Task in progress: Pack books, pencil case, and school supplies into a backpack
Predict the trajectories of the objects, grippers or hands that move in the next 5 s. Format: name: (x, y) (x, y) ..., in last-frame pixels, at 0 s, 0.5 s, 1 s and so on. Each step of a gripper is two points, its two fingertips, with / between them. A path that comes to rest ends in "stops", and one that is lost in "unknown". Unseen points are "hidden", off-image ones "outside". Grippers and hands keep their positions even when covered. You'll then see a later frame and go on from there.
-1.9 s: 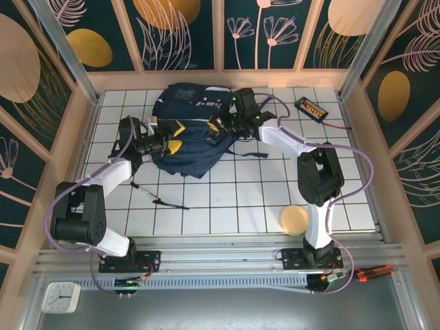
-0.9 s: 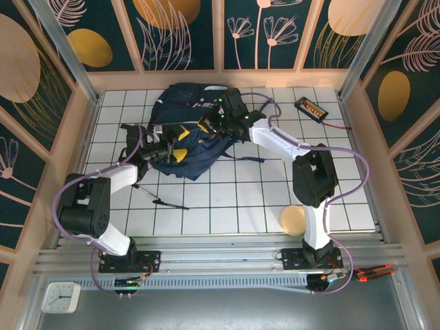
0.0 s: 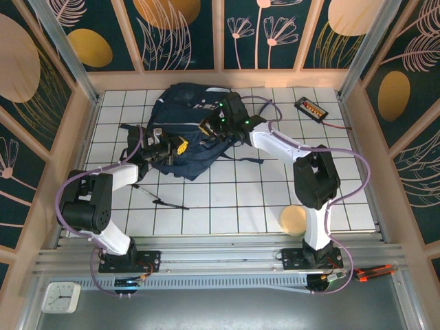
robot's left gripper: (188, 142)/(188, 142) (189, 139)/(189, 138) (189, 137)/(189, 136) (189, 135)/(189, 135) (188, 134)/(188, 134) (187, 134)/(187, 134) (185, 134)/(185, 133) (185, 132)/(185, 131) (184, 132)/(184, 131) (187, 138)/(187, 137) (187, 137)/(187, 137)
robot's right gripper: (200, 124)/(200, 125) (202, 124)/(209, 129) (207, 136)/(218, 136) (206, 143)/(214, 141) (202, 140)/(206, 139) (222, 142)/(222, 142) (202, 137)/(215, 134) (194, 139)/(206, 135) (195, 137)/(196, 137) (205, 140)/(205, 140) (207, 139)/(207, 139)

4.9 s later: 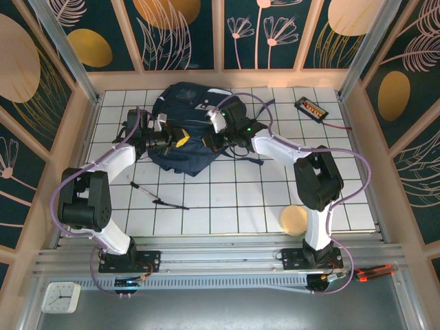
robot's left gripper: (187, 136)/(187, 136) (188, 137)/(188, 137) (177, 137)/(177, 136) (176, 141)/(179, 135) (157, 131)/(177, 129) (170, 126)/(184, 140) (181, 133)/(188, 146) (192, 132)/(192, 132) (193, 124)/(193, 124) stops
robot's right gripper: (206, 138)/(206, 138) (208, 137)/(208, 137) (242, 134)/(245, 132) (202, 145)/(210, 136) (199, 131)/(207, 136) (198, 132)/(204, 141) (200, 129)/(206, 137) (208, 122)/(222, 133) (212, 130)/(221, 125) (200, 147)/(209, 138) (202, 143)/(205, 140)

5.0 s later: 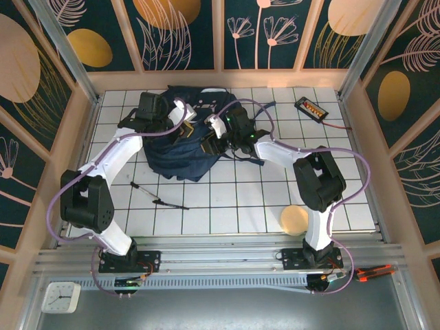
robot's left gripper: (192, 127)/(192, 127) (191, 131)/(191, 132) (190, 131)/(191, 132) (191, 133)/(192, 133) (190, 133)/(191, 133) (191, 133)/(191, 133) (190, 133)/(191, 133) (190, 133)/(190, 134) stops
robot's right gripper: (202, 143)/(205, 140) (206, 147)/(211, 143) (203, 145)/(206, 141) (214, 144)/(214, 144) (215, 140)/(221, 134) (206, 149)/(211, 140) (203, 146)/(208, 138) (200, 148)/(204, 140) (210, 140)/(211, 138) (203, 148)/(208, 138) (201, 147)/(205, 138)

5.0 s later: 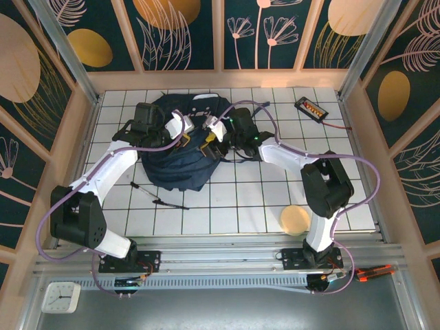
robot's left gripper: (188, 136)/(189, 136) (188, 136)/(189, 136) (188, 136)/(189, 136) (188, 135)/(189, 136) (189, 143)/(189, 144) (189, 144)/(189, 144) (189, 144)/(189, 144) (189, 144)/(189, 144) (189, 148)/(190, 148) stops
robot's right gripper: (201, 147)/(205, 137) (202, 150)/(206, 142) (200, 150)/(203, 143) (201, 147)/(201, 147) (219, 142)/(219, 142) (221, 147)/(230, 137) (209, 149)/(217, 137) (209, 144)/(211, 141) (224, 129)/(224, 129) (210, 151)/(216, 141) (208, 160)/(214, 149)

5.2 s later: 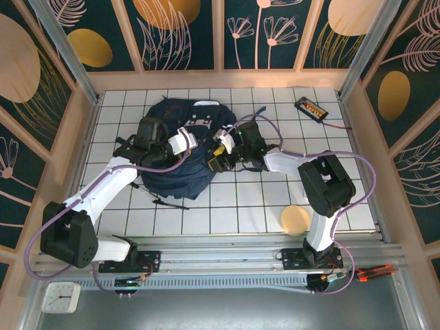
navy blue backpack: (186, 146) (185, 146) (185, 146) (184, 148) (185, 148) (186, 148) (185, 149) (184, 149) (184, 149) (183, 147) (195, 148)
robot's left gripper: (189, 148)/(190, 148) (189, 148)/(190, 148) (190, 149)/(190, 150) (190, 152)/(191, 153) (190, 151)/(190, 152) (189, 151)/(189, 152) (188, 153)/(188, 153) (188, 153)/(188, 153) (187, 152)/(187, 153) (189, 148)/(192, 152) (154, 126)/(178, 133)
robot's right gripper: (208, 162)/(213, 151) (205, 155)/(209, 147) (212, 146)/(212, 146) (221, 139)/(228, 131) (211, 144)/(214, 132) (206, 142)/(207, 133) (203, 145)/(204, 139) (201, 151)/(203, 141) (201, 146)/(201, 145) (198, 152)/(198, 151) (223, 142)/(223, 141)

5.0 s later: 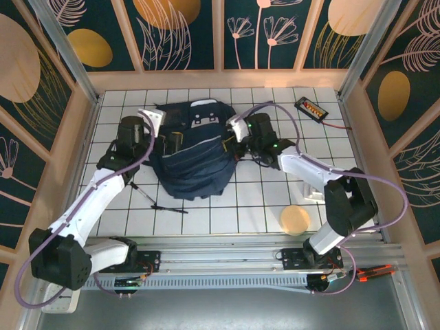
navy blue backpack: (195, 148) (198, 148) (204, 151) (207, 153) (207, 153) (206, 153) (205, 152) (203, 150) (206, 147) (209, 144) (210, 143)
robot's left gripper: (153, 126)/(178, 132) (165, 167)/(178, 161) (173, 164)/(177, 161) (173, 160)/(175, 158) (165, 151)/(181, 144) (186, 146)/(204, 164) (190, 149)/(202, 170) (193, 148)/(201, 163) (200, 144)/(203, 150) (207, 136)/(207, 136) (207, 137)/(207, 138)
robot's right gripper: (224, 141)/(224, 141) (228, 149)/(228, 149) (220, 162)/(220, 162) (190, 174)/(190, 174) (171, 172)/(187, 164) (224, 141)/(243, 150) (213, 151)/(231, 162) (206, 145)/(224, 157) (216, 154)/(235, 165) (195, 198)/(209, 185) (178, 216)/(184, 197)

